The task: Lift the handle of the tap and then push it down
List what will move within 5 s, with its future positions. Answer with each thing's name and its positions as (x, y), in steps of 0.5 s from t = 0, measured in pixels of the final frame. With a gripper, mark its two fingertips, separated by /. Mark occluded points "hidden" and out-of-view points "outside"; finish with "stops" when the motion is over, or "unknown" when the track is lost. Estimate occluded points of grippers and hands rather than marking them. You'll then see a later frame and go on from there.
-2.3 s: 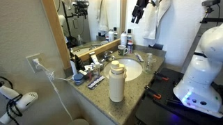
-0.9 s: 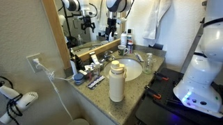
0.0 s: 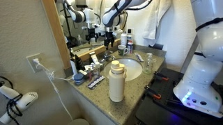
gripper: (112, 47)/(107, 50) (110, 50)/(105, 53) (108, 51)/(106, 53) (108, 52)/(107, 52) (108, 51)/(107, 52) (108, 51)/(107, 52) (103, 46)/(102, 47) (100, 41)/(99, 42) (102, 41)/(101, 41) (107, 41)/(102, 42) (109, 44)/(102, 46)

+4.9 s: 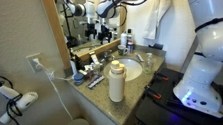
gripper: (109, 43)/(102, 44) (110, 47)/(104, 48) (112, 48)/(105, 50) (112, 49)/(106, 51) (111, 51)/(107, 52) (110, 51)/(108, 52) stops

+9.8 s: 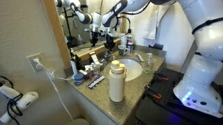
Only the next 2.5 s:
gripper: (111, 53)/(109, 53) (111, 53)/(109, 53) (115, 55)/(112, 55) (125, 58)/(119, 59) (125, 56)/(119, 57) (125, 50)/(118, 51)

